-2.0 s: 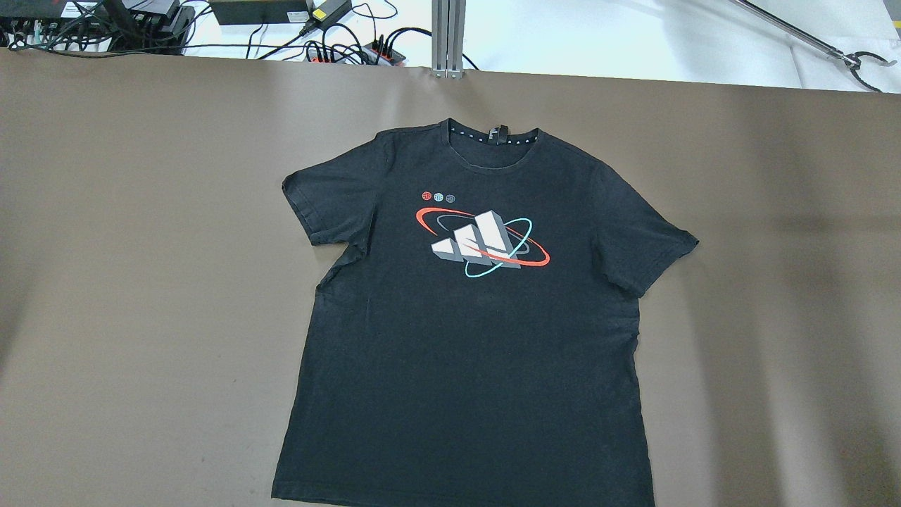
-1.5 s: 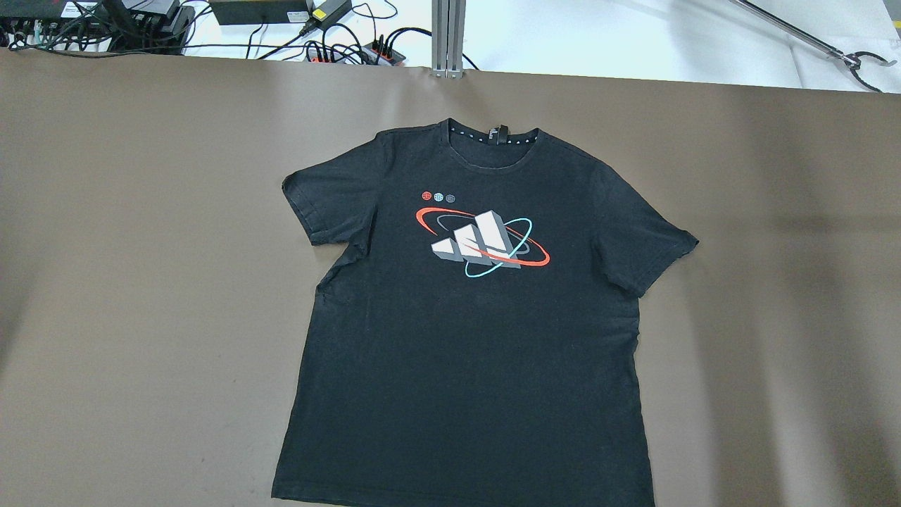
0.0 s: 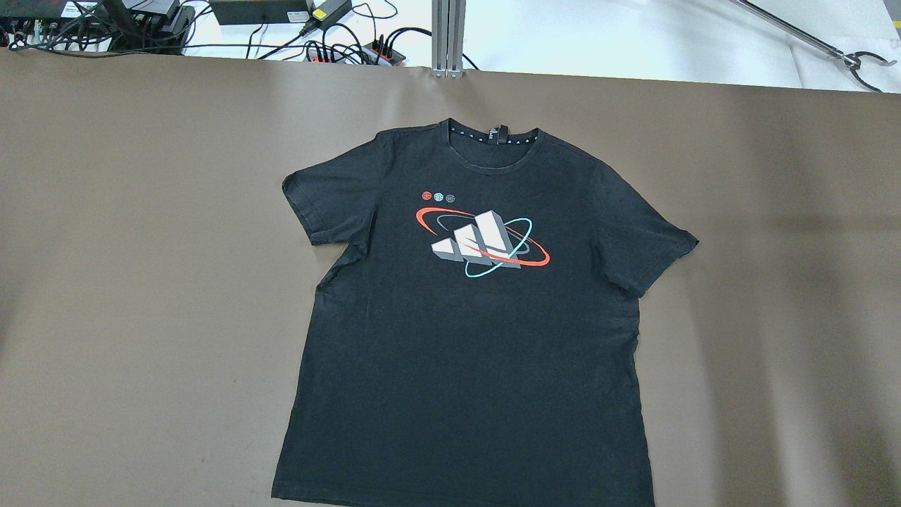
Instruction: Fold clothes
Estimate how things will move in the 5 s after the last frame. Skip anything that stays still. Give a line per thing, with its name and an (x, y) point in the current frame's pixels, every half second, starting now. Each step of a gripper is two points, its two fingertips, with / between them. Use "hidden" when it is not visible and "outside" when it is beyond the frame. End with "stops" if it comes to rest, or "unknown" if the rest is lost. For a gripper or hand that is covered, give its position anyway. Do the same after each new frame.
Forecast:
robot's right gripper: outside (820, 212)/(867, 191) (691, 253)/(730, 238) (676, 256)/(709, 242) (686, 245)/(718, 232) (688, 245)/(714, 235) (690, 243)/(705, 238) (678, 229)/(679, 229) (608, 211)/(609, 211) (577, 217)/(577, 217) (553, 222)/(574, 219)

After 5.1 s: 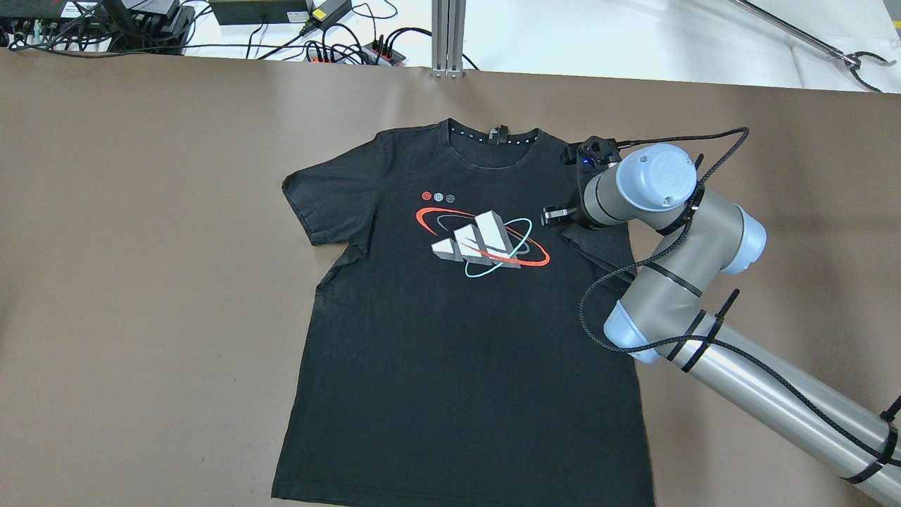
robot's left gripper: outside outside (111, 145)/(151, 151) (257, 166)/(287, 172) (276, 174)/(297, 180) (276, 177)/(294, 183) (278, 179)/(295, 184) (286, 183)/(289, 184) (305, 172)/(306, 172) (360, 176)/(360, 176) (392, 173)/(392, 173)
robot's right gripper: (549, 223)/(575, 219) (541, 225)/(585, 219) (572, 249)/(617, 243) (587, 260)/(634, 254) (589, 266)/(636, 262) (585, 270)/(632, 266) (586, 271)/(634, 268) (586, 272)/(633, 269) (585, 273)/(633, 270) stops

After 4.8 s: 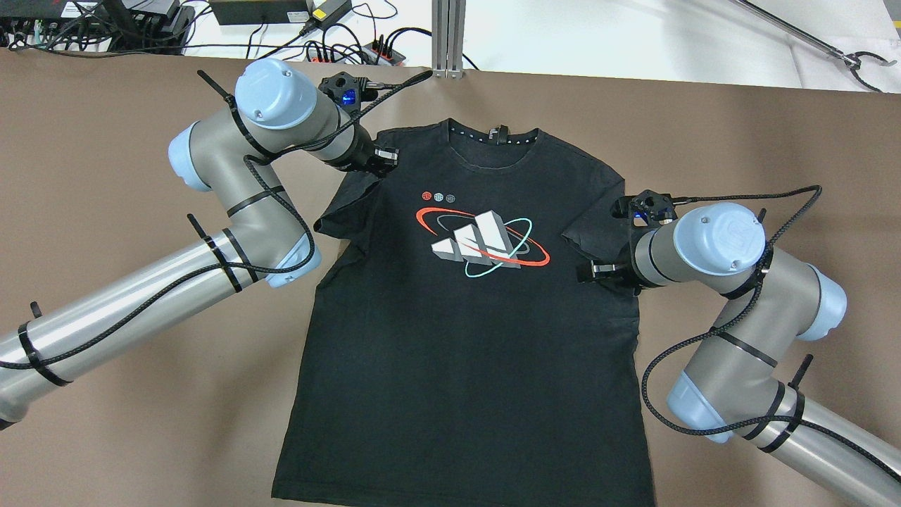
robot's left gripper: (385, 172)/(386, 172) (405, 187)/(406, 187) (411, 198)/(411, 198) (401, 195)/(420, 193) (363, 256)/(410, 249) (356, 302)/(406, 297) (366, 315)/(415, 312) (365, 319)/(414, 317) (359, 320)/(409, 317) (326, 367)/(375, 359) (268, 443)/(316, 434)
robot's right gripper: (587, 277)/(634, 274) (586, 283)/(632, 279) (583, 287)/(629, 283) (581, 285)/(628, 285) (601, 320)/(652, 336) (626, 426)/(673, 456) outside outside outside stops

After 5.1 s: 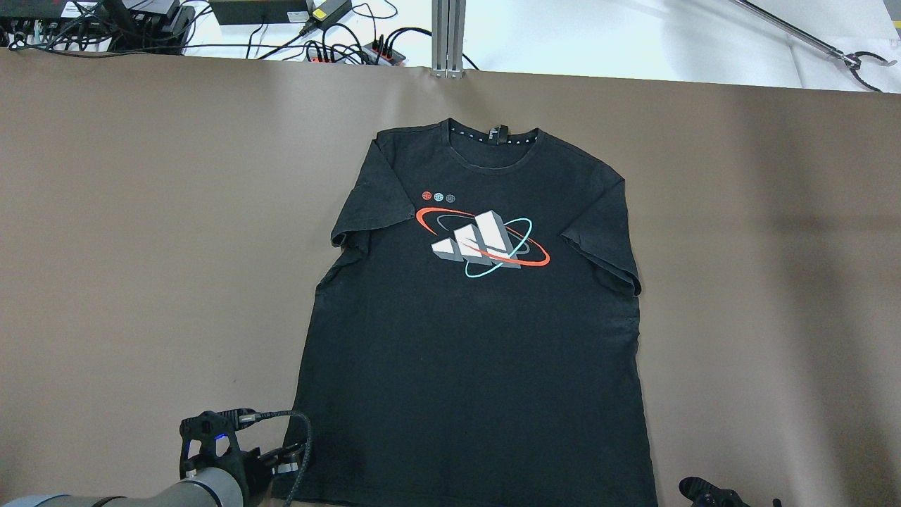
black printed T-shirt: (473, 318) (473, 318) (473, 319) (471, 325) (470, 328) (475, 300) (480, 272) (482, 254) (484, 242) (486, 234) (483, 233)
robot's left gripper: (264, 450)/(310, 441) (268, 484)/(297, 478) (278, 485)/(284, 483) (277, 502)/(278, 501) (290, 503)/(292, 503) (329, 384)/(330, 384) (300, 281)/(301, 281) (285, 255)/(286, 255) (293, 199)/(294, 198) (315, 173)/(316, 172) (325, 164)/(327, 164)
robot's right gripper: outside outside outside outside outside (629, 392)/(629, 392) (680, 286)/(680, 286) (704, 243)/(704, 243) (693, 191)/(694, 192) (673, 167)/(673, 167) (662, 171)/(662, 171)

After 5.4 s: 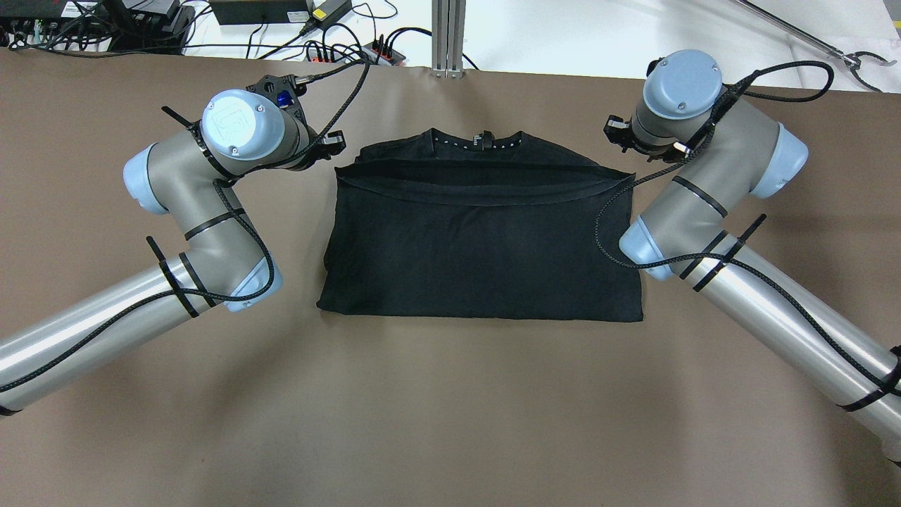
black printed T-shirt: (481, 232) (481, 232) (481, 232) (481, 232) (483, 235) (483, 235) (483, 236) (483, 246) (487, 292) (490, 339) (493, 370)
robot's left gripper: (314, 158)/(328, 154) (308, 155)/(335, 147) (305, 146)/(333, 137) (304, 141)/(333, 132) (306, 144)/(335, 135) (309, 144)/(337, 135) (314, 141)/(343, 132) (317, 140)/(346, 131) (320, 141)/(348, 131) (333, 155)/(362, 145) (322, 215)/(362, 204)
robot's right gripper: (624, 147)/(648, 156) (633, 180)/(664, 193) (638, 264)/(669, 280) (623, 298)/(651, 312) (619, 306)/(645, 319) (623, 308)/(644, 319) (635, 316)/(641, 319) (639, 329)/(640, 330) (618, 409)/(619, 409) outside outside

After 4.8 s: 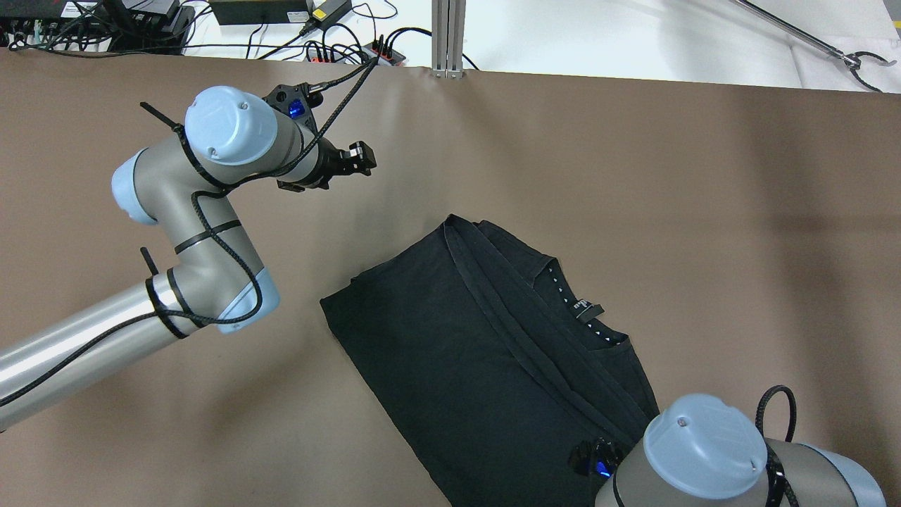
black printed T-shirt: (493, 370) (493, 370) (493, 370) (493, 370) (493, 370) (487, 369) (469, 353) (456, 320) (443, 287) (439, 278) (438, 277)
robot's left gripper: (329, 187)/(367, 175) (319, 271)/(359, 262) (318, 296)/(356, 288) (308, 302)/(345, 294) (318, 308)/(341, 303) (330, 305)/(331, 305) (293, 277)/(294, 277) (336, 194)/(337, 194) (372, 124)/(373, 124) (380, 103)/(392, 102) (329, 112)/(369, 110)
robot's right gripper: outside outside outside outside outside outside outside (527, 494)/outside (529, 475)/(590, 501) (527, 449)/(586, 475) (501, 390)/(557, 406)

